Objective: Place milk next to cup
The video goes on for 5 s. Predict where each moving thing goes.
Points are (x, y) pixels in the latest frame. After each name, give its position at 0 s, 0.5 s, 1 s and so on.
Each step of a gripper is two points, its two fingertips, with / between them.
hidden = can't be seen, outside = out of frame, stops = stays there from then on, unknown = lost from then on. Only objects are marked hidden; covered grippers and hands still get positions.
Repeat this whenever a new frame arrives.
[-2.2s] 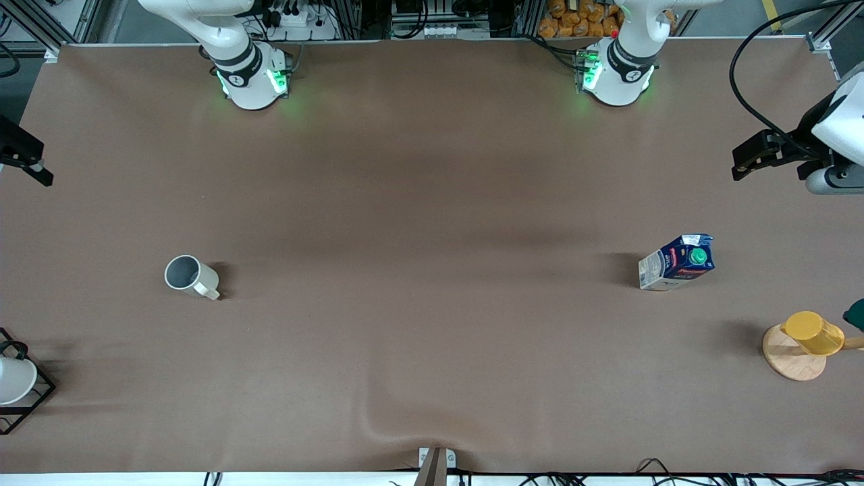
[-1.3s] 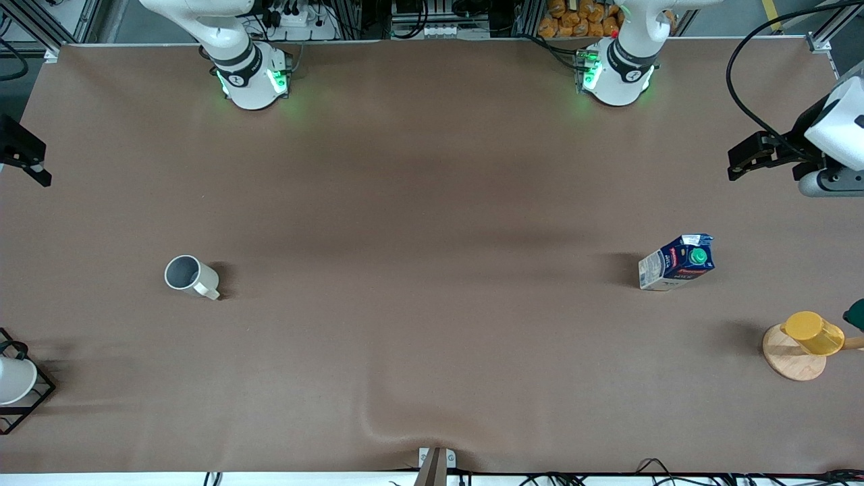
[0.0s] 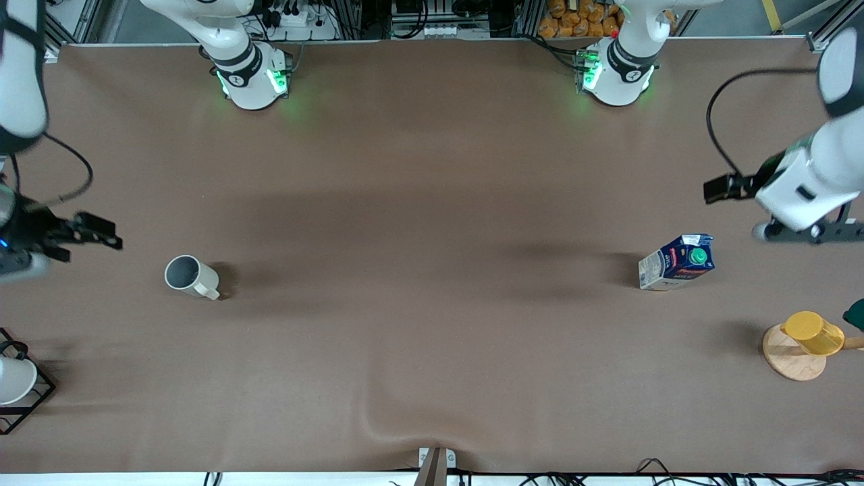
grey mug: (190, 277) (190, 277) (190, 277) (191, 277) (196, 280) (247, 273) (336, 254) (427, 213) (449, 225) (447, 236) (446, 236)
blue and white milk carton: (675, 263) (675, 263) (675, 263) (675, 263) (675, 263) (675, 263) (675, 263) (676, 261) (656, 250) (629, 245) (596, 236)
robot's left gripper: (709, 199)/(764, 199) (700, 248)/(748, 246) (686, 259)/(728, 257) (681, 260)/(723, 258) (675, 256)/(717, 255) (673, 255)/(714, 255) (677, 255)/(699, 255) (683, 251)/(700, 251) (662, 238)/(681, 240) (639, 232)/(657, 235) (606, 221)/(625, 225)
robot's right gripper: (70, 256)/(118, 244) (101, 284)/(134, 277) (141, 291)/(165, 285) (156, 290)/(178, 283) (171, 286)/(172, 285) (197, 277)/(199, 276) (315, 251)/(317, 251) (405, 206)/(407, 207) (431, 219)/(432, 220) (425, 229)/(439, 232) (395, 231)/(432, 240)

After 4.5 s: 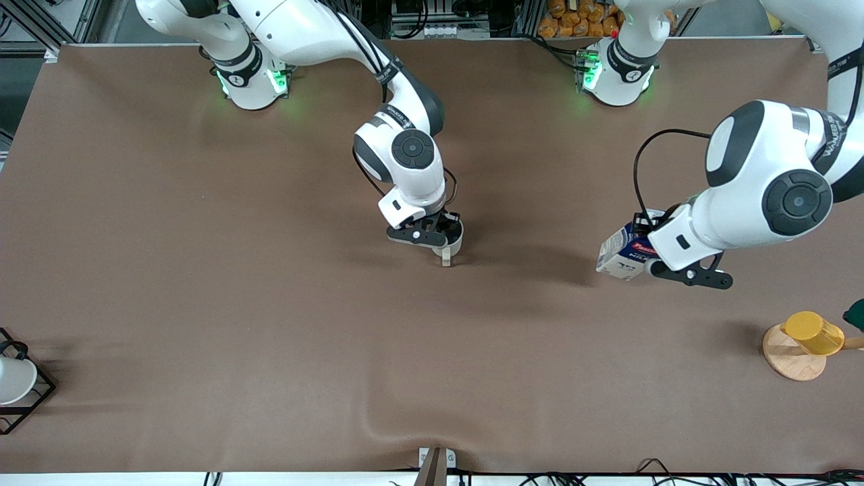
blue and white milk carton: (630, 246) (597, 237) (564, 228) (544, 223) hidden hidden hidden hidden hidden hidden hidden
robot's left gripper: (640, 232)/(658, 235) (608, 222)/(626, 226) (574, 210)/(593, 212) (519, 184)/(537, 187) (474, 168)/(491, 170) (441, 164)/(457, 164) (434, 174)/(450, 174) (436, 177)/(451, 176) (437, 182)/(453, 181) (431, 186)/(455, 184) (416, 184)/(457, 181)
robot's right gripper: (425, 230)/(438, 232) (397, 231)/(434, 240) (342, 231)/(384, 239) (203, 240)/(251, 244) (107, 251)/(155, 252) (82, 243)/(133, 241) outside/(47, 196) outside/(38, 165) outside/(53, 185) (5, 201)/(71, 192) (12, 200)/(76, 193)

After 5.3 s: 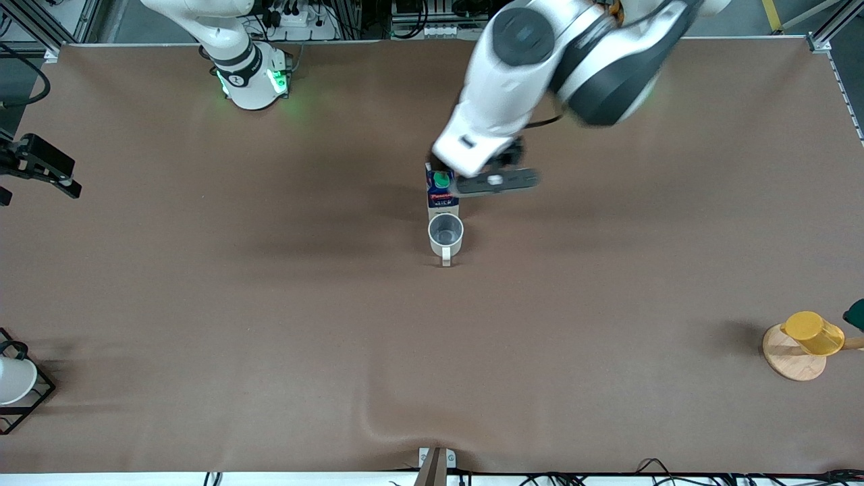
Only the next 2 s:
robot's left gripper: (440, 174)/(487, 170) (597, 205)/(648, 188) (705, 189)/(763, 177) (706, 160)/(762, 151) (704, 145)/(760, 138)
robot's right gripper: (12, 200)/(77, 193) (16, 199)/(80, 192) (26, 202)/(88, 195) (26, 202)/(88, 195) (34, 202)/(95, 195)

